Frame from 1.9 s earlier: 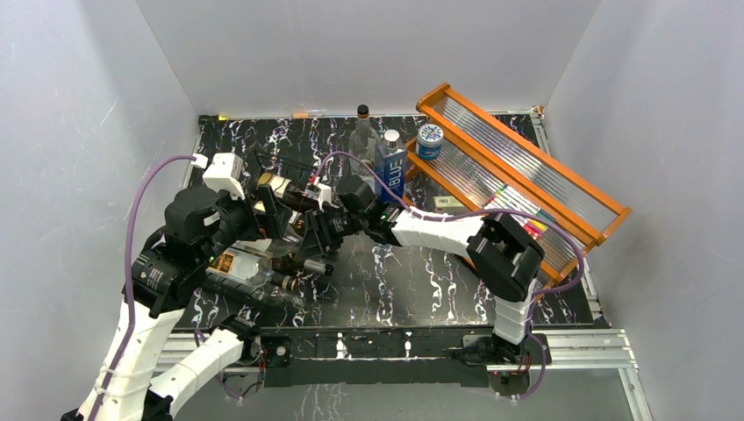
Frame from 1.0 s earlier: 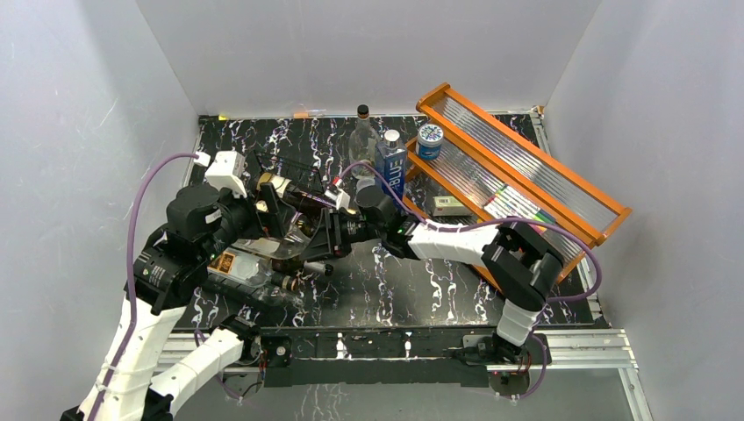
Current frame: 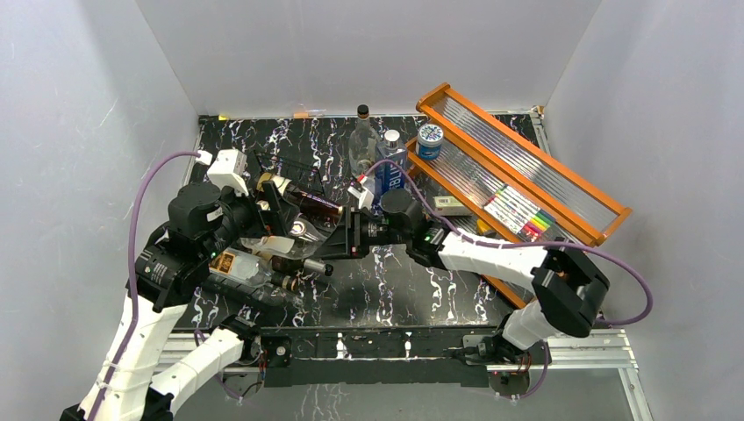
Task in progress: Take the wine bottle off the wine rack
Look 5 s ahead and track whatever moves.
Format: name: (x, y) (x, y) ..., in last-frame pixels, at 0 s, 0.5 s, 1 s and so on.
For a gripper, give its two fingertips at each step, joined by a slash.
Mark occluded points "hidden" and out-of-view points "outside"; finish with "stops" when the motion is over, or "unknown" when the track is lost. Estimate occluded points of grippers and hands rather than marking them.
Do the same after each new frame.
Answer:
round clear glass bottle: (289, 241) (303, 239) (325, 235) (352, 238) (385, 249) (402, 244) (409, 246) (406, 247) (405, 247) (405, 238) (406, 221)
robot's left gripper: (262, 206)/(298, 207) (265, 207)/(301, 207) (273, 205)/(308, 205) (279, 208)/(313, 208) (281, 210)/(314, 210) (280, 210)/(314, 212) (281, 214)/(315, 216) stops
robot's right gripper: (315, 251)/(320, 253) (330, 252)/(337, 255) (354, 247)/(361, 250) (391, 252)/(400, 256) (412, 247)/(425, 248) (416, 202)/(416, 202) (413, 202)/(420, 200) (406, 206)/(436, 196) (392, 230)/(416, 217) (402, 224)/(414, 218) (406, 205)/(419, 200)

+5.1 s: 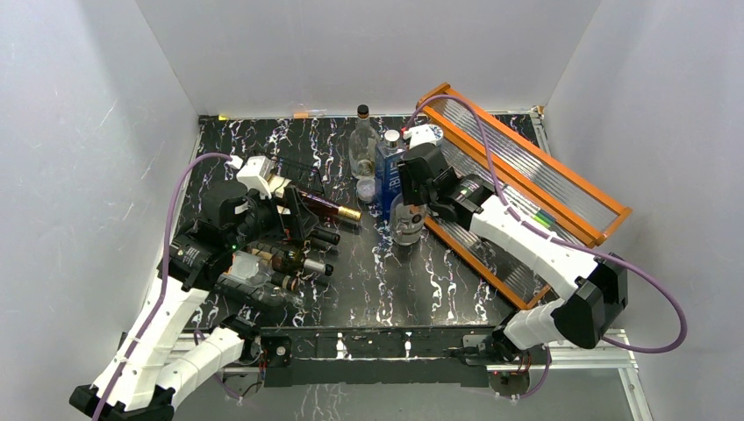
robot's left gripper: (284, 217)/(317, 217) (283, 215)/(317, 216) (285, 215)/(318, 215) (284, 214)/(317, 214) (273, 212)/(306, 210) (261, 210)/(296, 208) (241, 216)/(278, 213) (239, 219)/(277, 215) (237, 220)/(275, 218) (240, 218)/(278, 216) (245, 217)/(282, 215)
robot's right gripper: (405, 189)/(418, 186) (398, 185)/(410, 181) (393, 186)/(425, 176) (403, 198)/(436, 185) (384, 216)/(412, 201) (305, 283)/(328, 265) (270, 289)/(289, 276) (261, 296)/(273, 290) (265, 293)/(272, 290) (279, 287)/(285, 285) (296, 276)/(303, 274)

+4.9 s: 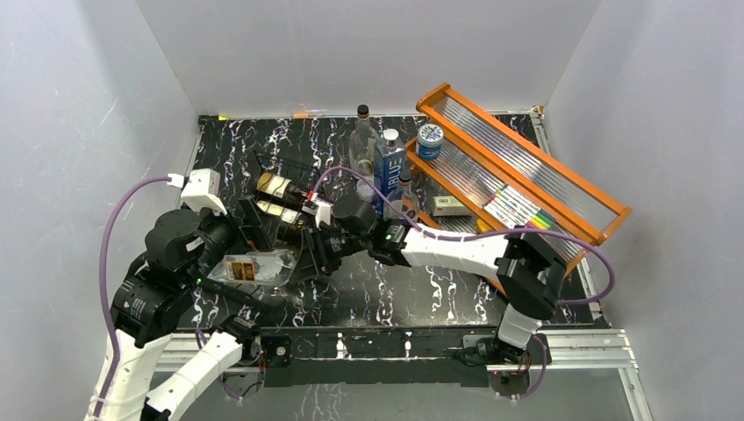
square clear bottle with brown label: (257, 269) (262, 268) (263, 264) (262, 258) (270, 239) (282, 219) (304, 211) (337, 220) (368, 231) (391, 254) (401, 261)
robot's left gripper: (242, 218)/(279, 215) (250, 216)/(286, 213) (255, 215)/(292, 214) (253, 207)/(291, 206) (245, 195)/(285, 196) (247, 190)/(287, 191) (272, 189)/(309, 195) (303, 185)/(333, 198) (329, 202)/(353, 214) (376, 242)/(398, 271) (407, 248)/(422, 287)
robot's right gripper: (289, 280)/(296, 278) (298, 276)/(305, 275) (297, 265)/(303, 268) (298, 258)/(304, 262) (305, 241)/(311, 246) (318, 216)/(323, 222) (345, 201)/(349, 208) (380, 217)/(385, 224) (402, 246)/(410, 252) (422, 267)/(433, 271) (430, 266)/(442, 268)

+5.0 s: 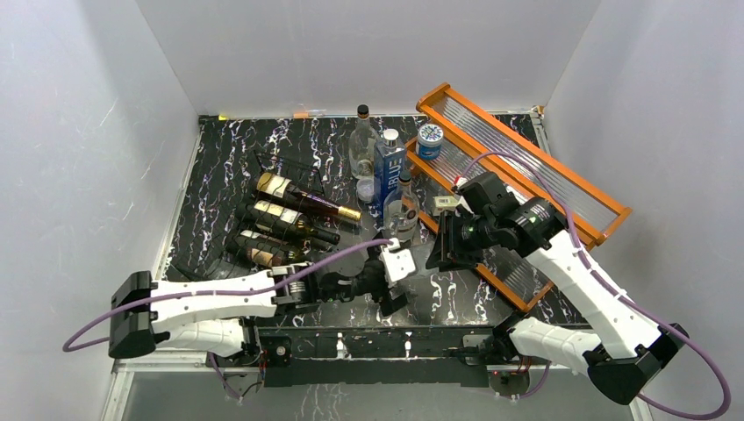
square clear bottle with brown label: (401, 261) hidden (414, 256) (414, 251) (418, 243) (421, 233) (425, 224) stops
dark wine bottle with silver neck: (274, 256) (274, 256) (274, 256) (274, 256) (274, 256) (274, 256) (274, 256) (274, 256) (274, 256) (260, 252) (258, 251)
black wire wine rack: (256, 233) (256, 233) (256, 233) (256, 233) (256, 233) (256, 233) (256, 233) (256, 233) (255, 232) (244, 228) (242, 226)
robot's left gripper: (403, 252)/(417, 292) (412, 249)/(423, 274) (407, 249)/(422, 270) (403, 247)/(420, 267) (383, 241)/(412, 269) (329, 224)/(363, 238) (315, 231)/(349, 240) (306, 228)/(333, 228) (295, 230)/(318, 228) (289, 227)/(309, 221) (280, 224)/(301, 215)
robot's right gripper: (428, 265)/(439, 267) (430, 263)/(442, 265) (423, 243)/(448, 241) (422, 239)/(436, 236) (424, 226)/(436, 223) (424, 205)/(436, 200) (417, 207)/(435, 198) (409, 205)/(442, 189) (390, 177)/(423, 156) (319, 239)/(342, 209) (300, 283)/(320, 259)

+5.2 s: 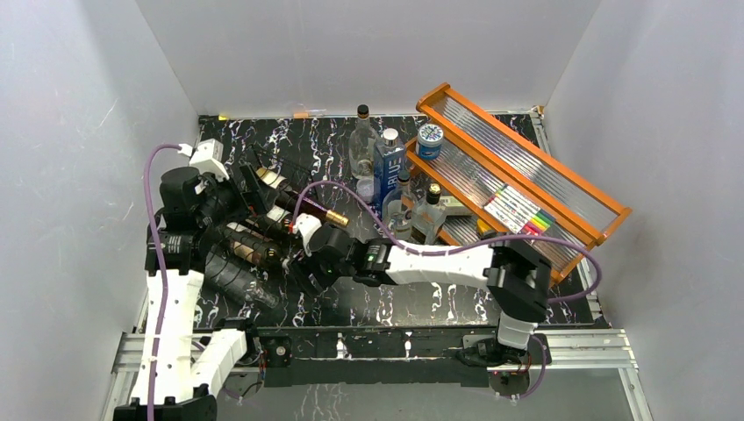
dark wine bottle with silver neck: (257, 250) (257, 252) (255, 247) (253, 241) (261, 243) (282, 251) (324, 258) (358, 263) (373, 269) (376, 274) (373, 276)
robot's left gripper: (244, 198)/(276, 190) (231, 220)/(266, 211) (220, 225)/(256, 215) (219, 225)/(255, 214) (220, 225)/(257, 214) (230, 222)/(265, 214) (279, 218)/(305, 221) (342, 239)/(361, 262) (380, 244)/(396, 277) (406, 252)/(413, 275) (407, 254)/(411, 265)
robot's right gripper: (299, 287)/(319, 266) (294, 284)/(309, 267) (299, 268)/(307, 261) (297, 254)/(304, 247) (300, 249)/(307, 242) (327, 263)/(335, 256) (367, 263)/(376, 255) (396, 267)/(405, 259) (409, 271)/(418, 263) (409, 271)/(418, 263) (402, 265)/(423, 249)

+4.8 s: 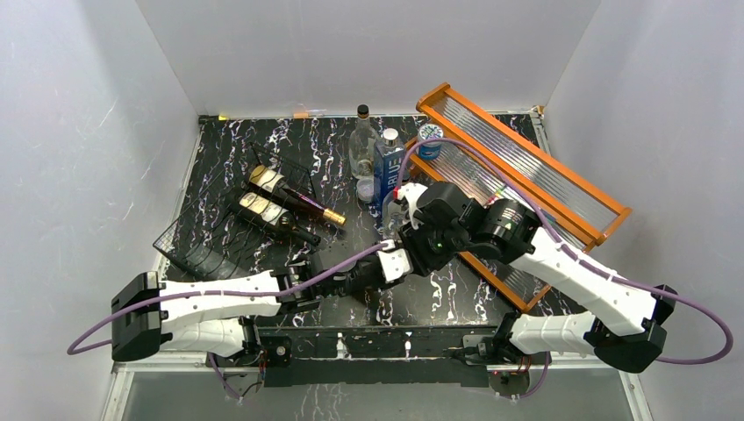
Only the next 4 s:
dark wine bottle with silver neck: (374, 276) (372, 277) (397, 274) (429, 261) (450, 246) stops
robot's left gripper: (408, 254)/(412, 267) (406, 251)/(410, 262) (422, 243)/(428, 253) (458, 230)/(464, 239) (474, 218)/(481, 227) (458, 207)/(480, 233) (433, 205)/(460, 237) (345, 212)/(379, 234) (276, 202)/(311, 204)
robot's right gripper: (408, 269)/(418, 261) (402, 241)/(433, 222) (445, 206)/(480, 191) (455, 207)/(488, 193) (458, 209)/(492, 195) (457, 211)/(490, 198) (447, 212)/(481, 198) (422, 205)/(456, 189) (386, 214)/(418, 196)

